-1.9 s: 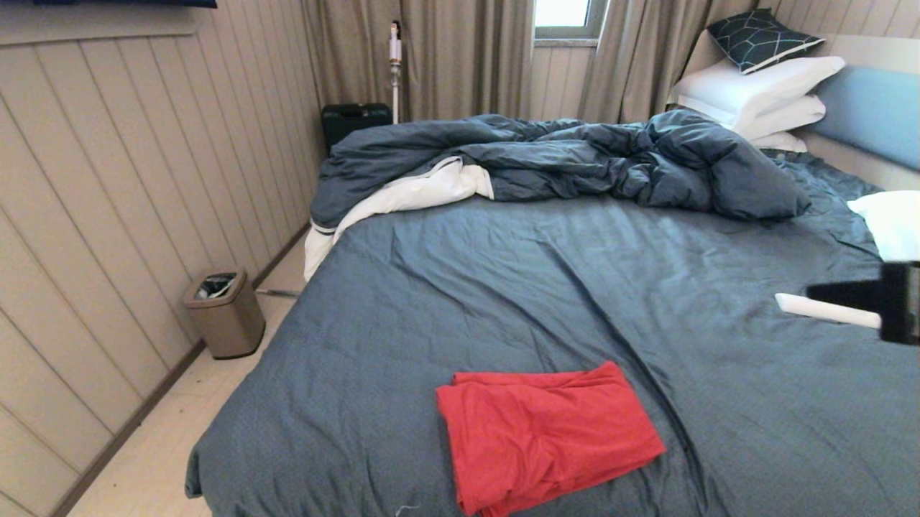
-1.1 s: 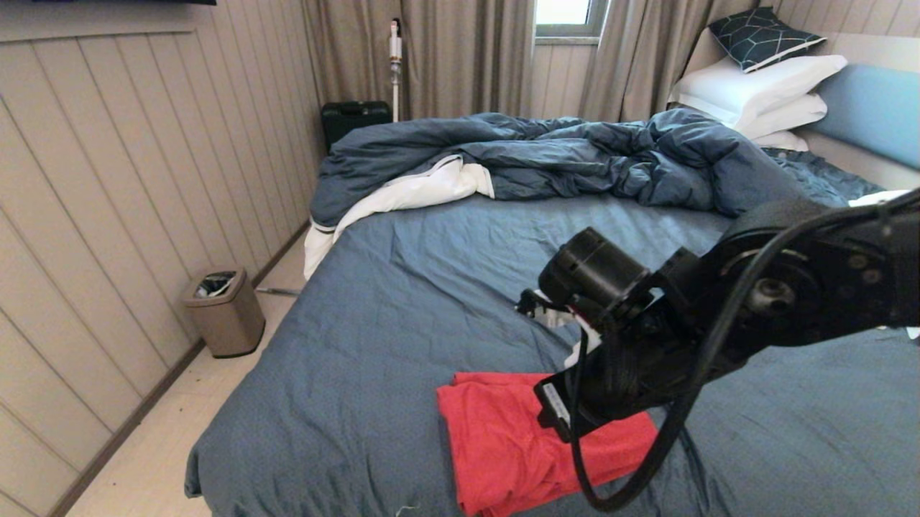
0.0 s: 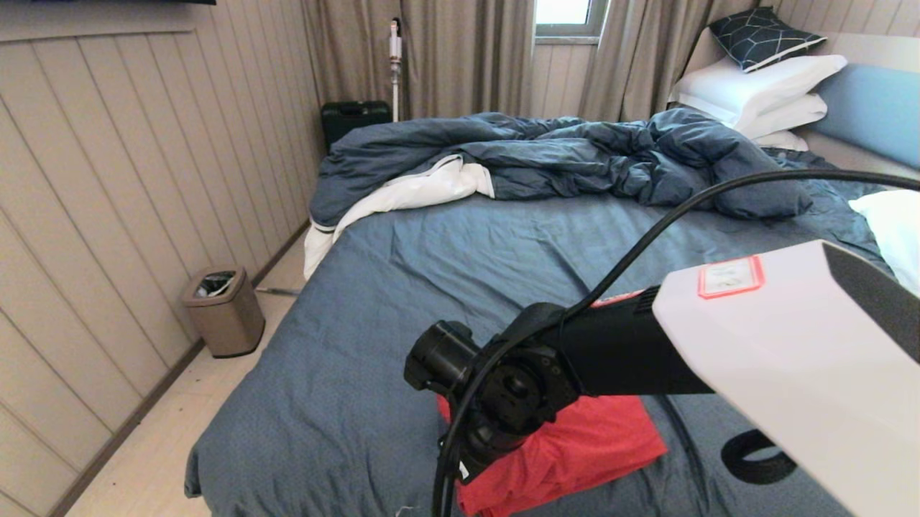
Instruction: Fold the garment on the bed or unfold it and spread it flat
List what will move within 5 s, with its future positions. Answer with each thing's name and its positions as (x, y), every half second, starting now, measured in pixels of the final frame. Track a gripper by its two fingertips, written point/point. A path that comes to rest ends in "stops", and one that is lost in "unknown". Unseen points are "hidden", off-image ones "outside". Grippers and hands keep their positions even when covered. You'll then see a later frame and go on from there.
red T-shirt: (543, 435) (545, 435) (547, 435) (558, 426) (593, 410) (657, 393) (640, 392) (597, 396) (575, 407) (553, 419) (547, 422)
robot's right gripper: (453, 468)/(507, 422) (461, 464)/(506, 424) (486, 443)/(489, 441) (520, 396)/(524, 394) (645, 336)/(648, 335) (719, 324)/(723, 324) (674, 309)/(678, 309) (547, 306)/(551, 305) (492, 353)/(496, 351) (465, 376)/(468, 375) (443, 390)/(475, 371)

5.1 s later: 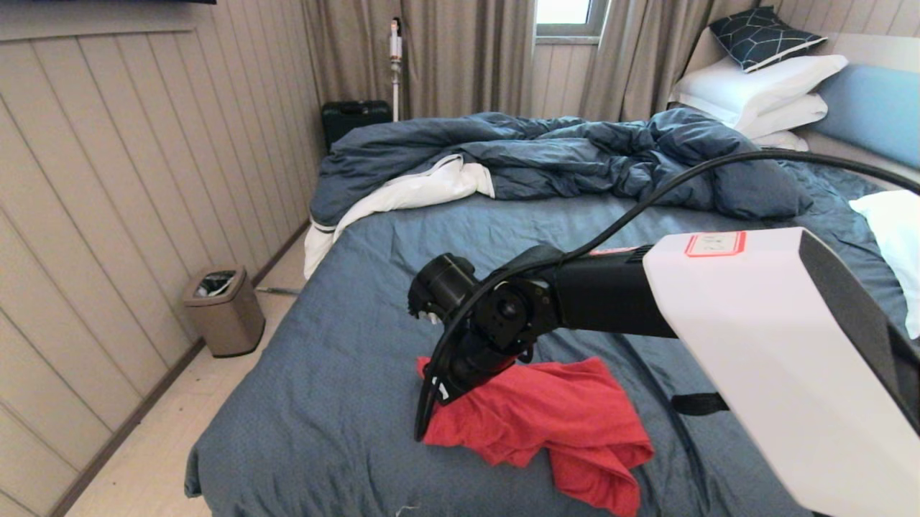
robot's right gripper: (440, 392)/(476, 370) (422, 413)/(471, 380) (450, 395)/(452, 393) (456, 369)/(459, 367) (457, 366)/(474, 357) (436, 399)/(477, 370) (411, 407)/(462, 370) (422, 410)/(460, 381) (442, 396)/(445, 394) (473, 346)/(476, 344) (527, 305)/(530, 304)

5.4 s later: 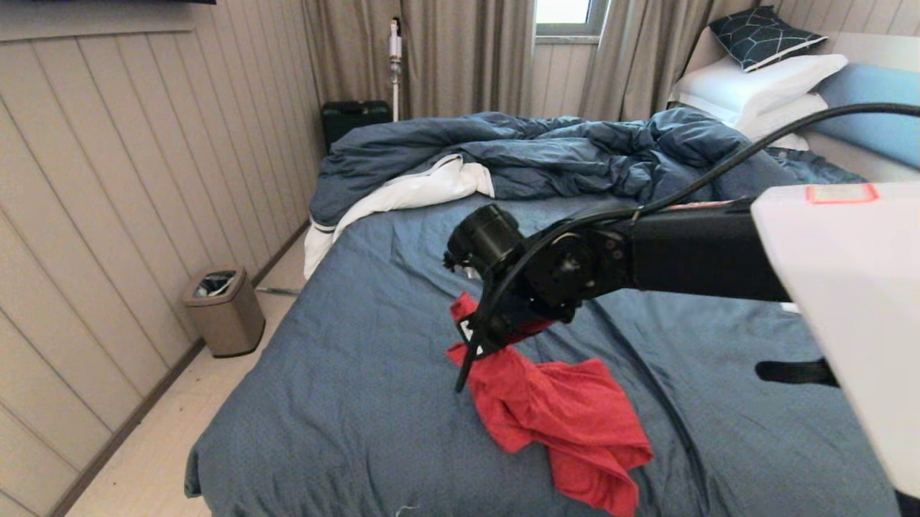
red T-shirt: (553, 405) (535, 416) (535, 416) (535, 416) (535, 416) (536, 416) (530, 409) (539, 379) (578, 362) (628, 370) (659, 380)
robot's right gripper: (489, 333)/(493, 331) (447, 329)/(480, 312) (447, 357)/(497, 328) (420, 408)/(472, 369) (416, 428)/(468, 385) (438, 410)/(453, 397) (451, 340)/(453, 339) (511, 267)/(513, 266) (642, 228)/(644, 227) (748, 269)/(751, 269) (813, 312)/(815, 312)

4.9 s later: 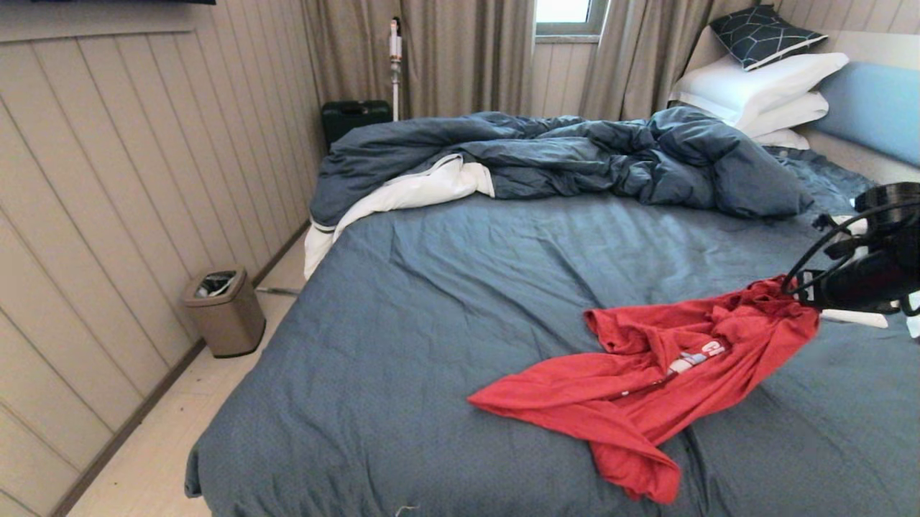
robot's left gripper: outside outside outside (55, 436)/(57, 436) (306, 374)/(307, 374) (439, 373)/(472, 391) (471, 373)/(521, 401) (467, 364)/(521, 391) (466, 374)/(519, 401) (488, 386)/(503, 393) (486, 360)/(488, 360)
robot's right gripper: (807, 305)/(809, 305) (797, 336)/(830, 341) (772, 316)/(827, 325) (742, 321)/(744, 321) (706, 303)/(708, 304) (719, 302)/(721, 302) (723, 307)/(725, 308) (720, 312)/(722, 312) stops

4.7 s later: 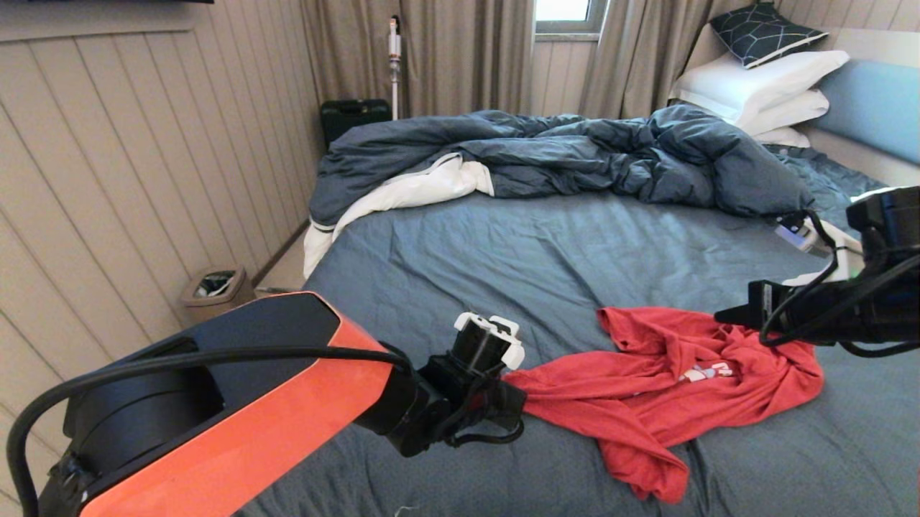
red T-shirt: (666, 389) (626, 386) (586, 372) (546, 357) (506, 342) stops
robot's left gripper: (497, 382)/(499, 383) (448, 320)/(449, 320) (379, 277)/(380, 277) (341, 256)/(343, 257) (326, 263)/(348, 266) (312, 277)/(352, 282) (377, 321)/(429, 342) (412, 346)/(442, 363) (426, 358)/(439, 365) (432, 387)/(473, 420) (440, 390)/(487, 433)

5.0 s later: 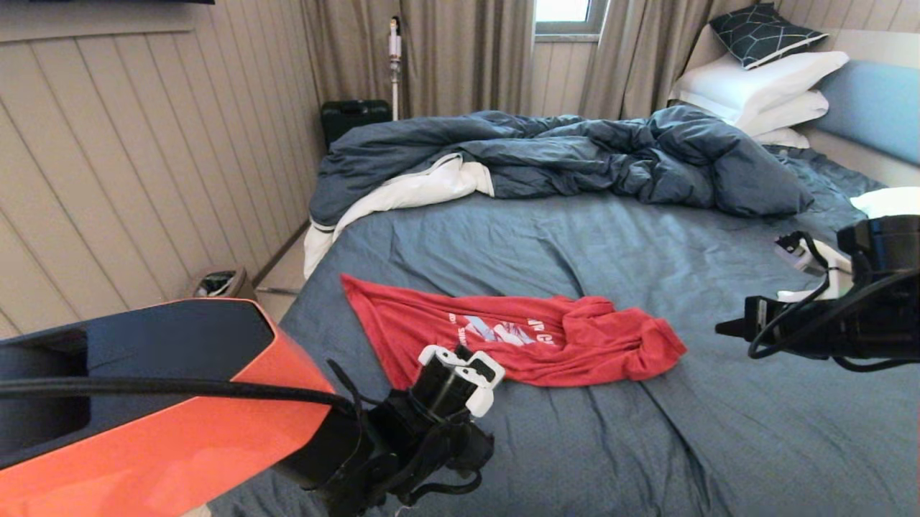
red T-shirt: (506, 342) (506, 342) (506, 342) (503, 343) (492, 355) (486, 366) (482, 376) stops
robot's left gripper: (440, 390)/(487, 433) (422, 386)/(471, 429) (438, 391)/(456, 406) (442, 411)/(443, 412) (440, 493)/(441, 495) outside outside (369, 428)/(421, 480) (196, 359)/(199, 359) (193, 363)/(195, 362) (214, 344)/(215, 343)
robot's right gripper: (717, 327)/(719, 328) (718, 328)/(720, 328) (718, 328)/(720, 329) (717, 329)/(719, 330) (717, 330)/(719, 330) (716, 331)/(718, 332) (715, 332)/(717, 333) (702, 334)/(704, 335) (671, 317)/(673, 318) (679, 316)/(682, 316) (633, 302)/(669, 303)

